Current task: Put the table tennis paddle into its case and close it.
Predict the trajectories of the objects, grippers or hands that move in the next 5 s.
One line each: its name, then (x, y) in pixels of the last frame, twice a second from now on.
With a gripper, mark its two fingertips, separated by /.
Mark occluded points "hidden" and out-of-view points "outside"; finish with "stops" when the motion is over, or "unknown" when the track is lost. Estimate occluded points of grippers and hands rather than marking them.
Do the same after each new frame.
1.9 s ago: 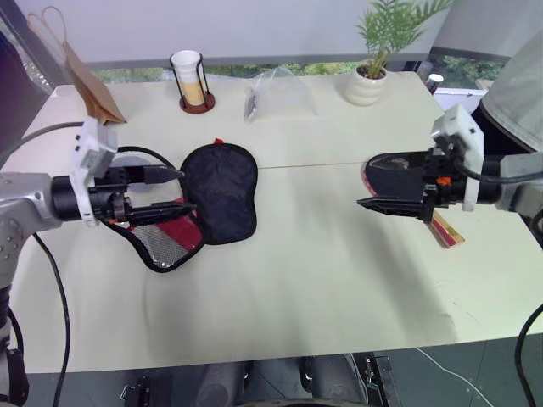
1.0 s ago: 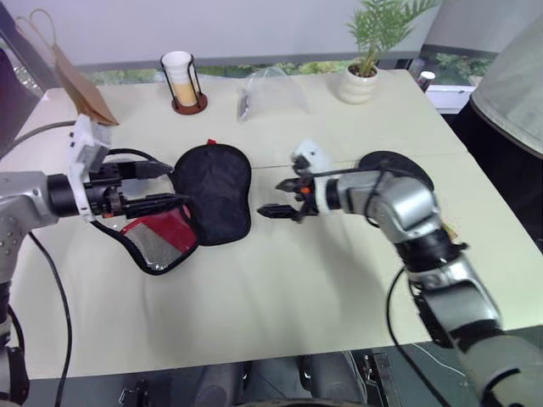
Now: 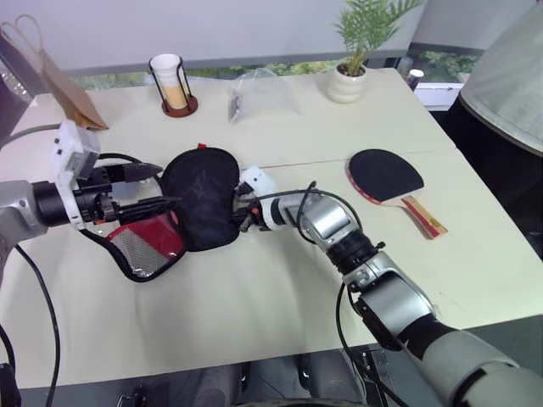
black and red paddle case: (159, 209) (190, 235) (241, 239) (261, 242) stops
table tennis paddle: (393, 186) (399, 188) (402, 188) (402, 188) (402, 188) (402, 188) (364, 191) (301, 196) (293, 195) (293, 202) (293, 206)
light blue plush zipper charm: (115, 181) (125, 188) (171, 205) (192, 209) stops
left gripper: (164, 169)/(182, 200) (169, 167)/(187, 199) (177, 166)/(194, 199) (184, 168)/(201, 200) (196, 171)/(211, 201) (203, 170)/(216, 200) (204, 168)/(218, 199) (204, 165)/(219, 196) (204, 167)/(219, 197) (204, 167)/(219, 198) (182, 186)/(193, 218)
right gripper: (227, 208)/(225, 219) (272, 224)/(271, 229) (318, 218)/(316, 223) (335, 220)/(330, 228) (404, 196)/(383, 216) (432, 206)/(405, 219) (391, 213)/(379, 220) (332, 214)/(323, 223) (323, 214)/(314, 222) (323, 219)/(315, 232) (327, 204)/(313, 229)

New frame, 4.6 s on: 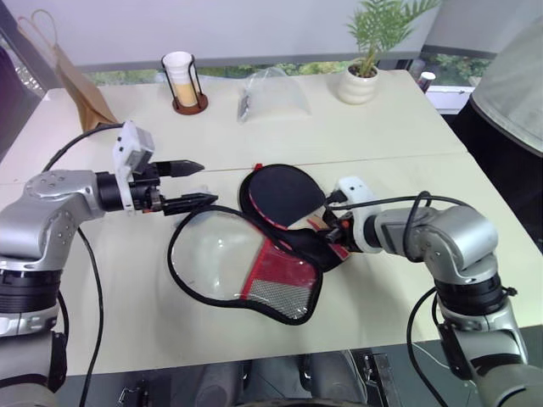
black and red paddle case: (264, 242) (264, 242) (264, 242) (264, 242) (283, 228) (299, 218) (302, 215) (295, 215) (294, 217) (295, 223) (293, 241)
table tennis paddle: (293, 204) (293, 206) (294, 207) (294, 207) (295, 207) (299, 206) (300, 206) (294, 207) (293, 208) (294, 211) (293, 227)
left gripper: (204, 167)/(219, 198) (177, 191)/(187, 224) (173, 214)/(182, 248) (201, 234)/(207, 271) (239, 206)/(248, 240) (275, 205)/(284, 234) (262, 180)/(273, 204) (217, 143)/(238, 170) (205, 138)/(227, 165) stops
right gripper: (323, 220)/(316, 234) (328, 199)/(313, 228) (339, 184)/(322, 217) (346, 171)/(329, 205) (364, 156)/(344, 190) (382, 154)/(357, 182) (358, 195)/(342, 213) (338, 221)/(328, 230) (323, 226)/(319, 234) (327, 242)/(324, 247) (318, 268)/(315, 272)

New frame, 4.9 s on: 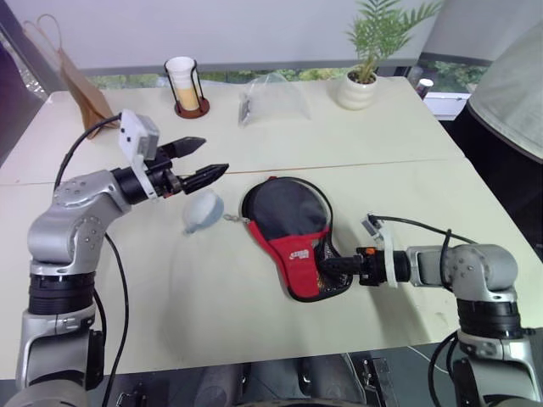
black and red paddle case: (294, 237) (289, 257) (283, 259) (288, 260) (287, 260) stops
table tennis paddle: (294, 223) (288, 242) (284, 242) (289, 243) (288, 243) stops
light blue plush zipper charm: (203, 210) (203, 211) (204, 209) (209, 209) (207, 208) (207, 208) (205, 208) (206, 205) (225, 175) (265, 168) (310, 167)
left gripper: (207, 140)/(229, 165) (209, 142)/(231, 167) (214, 147)/(235, 172) (210, 155)/(229, 185) (199, 170)/(215, 203) (194, 175)/(208, 209) (198, 186)/(210, 218) (203, 200)/(209, 210) (223, 171)/(226, 177) (264, 163)/(267, 168) (310, 161)/(313, 166)
right gripper: (321, 263)/(317, 267) (310, 289)/(307, 293) (302, 284)/(300, 288) (342, 267)/(339, 270) (304, 190)/(291, 226) (278, 209)/(268, 243) (270, 214)/(261, 246) (270, 215)/(261, 248) (271, 220)/(261, 251) (271, 226)/(259, 258) (271, 232)/(257, 265)

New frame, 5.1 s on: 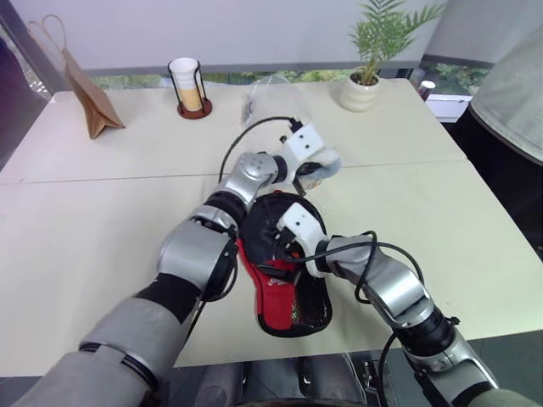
light blue plush zipper charm: (319, 167) (329, 192) (331, 192) (331, 190) (331, 190) (331, 190) (330, 185) (336, 190) (340, 217) (346, 244) (349, 274)
left gripper: (319, 161)/(322, 166) (339, 165)/(351, 187) (316, 125)/(330, 140) (287, 185)/(282, 206) (286, 212)/(279, 236) (293, 219)/(288, 244) stops
right gripper: (271, 233)/(256, 266) (271, 233)/(256, 266) (271, 233)/(257, 267) (308, 201)/(291, 233) (331, 176)/(313, 208) (337, 174)/(323, 203) (338, 172)/(321, 199) (338, 191)/(333, 198) (346, 219)/(343, 224) (354, 244)/(351, 251) (358, 270)/(356, 281)

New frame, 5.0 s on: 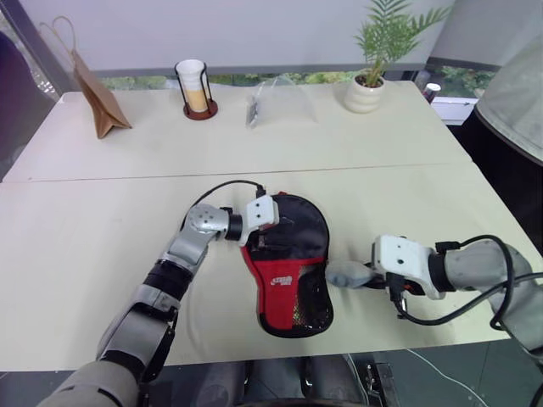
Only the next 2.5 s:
light blue plush zipper charm: (349, 274) (362, 297) (367, 329) (375, 327) (361, 301) (353, 285)
left gripper: (295, 221)/(290, 247) (296, 222)/(291, 248) (294, 221)/(289, 247) (294, 222)/(289, 248) (274, 198)/(277, 222) (251, 177)/(259, 202)
right gripper: (358, 270)/(356, 281) (372, 293)/(369, 304) (378, 321)/(375, 332) (383, 318)/(381, 332) (392, 231)/(389, 266) (398, 175)/(394, 222)

